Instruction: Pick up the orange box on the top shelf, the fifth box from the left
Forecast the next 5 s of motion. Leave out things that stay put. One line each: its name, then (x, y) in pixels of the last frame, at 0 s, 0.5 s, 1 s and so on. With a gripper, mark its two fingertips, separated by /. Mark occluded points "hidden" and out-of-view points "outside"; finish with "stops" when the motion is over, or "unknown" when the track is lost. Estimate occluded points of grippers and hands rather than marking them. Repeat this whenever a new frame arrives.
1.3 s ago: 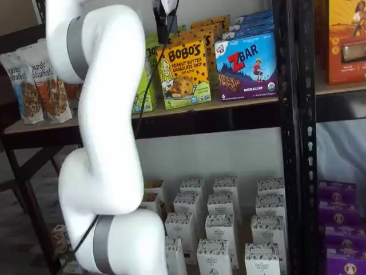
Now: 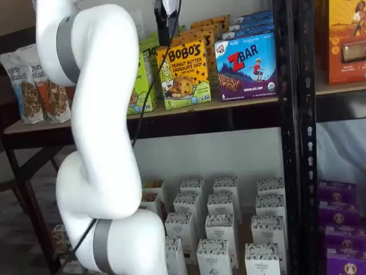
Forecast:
gripper: (166, 43)/(174, 33) (170, 45)/(178, 35) (174, 46)/(182, 36) (176, 51)/(184, 41) (178, 57)/(186, 47) (179, 58)/(186, 49) (181, 60)/(188, 51) (182, 60)/(188, 52) stops

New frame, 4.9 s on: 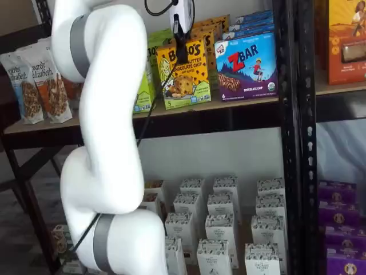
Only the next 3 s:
orange Bobo's peanut butter chocolate chip box: (184, 74) (184, 73) (182, 72) (176, 68) (167, 63) (158, 59) (156, 57)
gripper: (184, 60)/(188, 54) (184, 60)/(187, 56) (183, 59)/(187, 55) (179, 56)/(182, 51) (167, 50)/(171, 46) (157, 45)/(162, 40) (156, 45)/(161, 40)

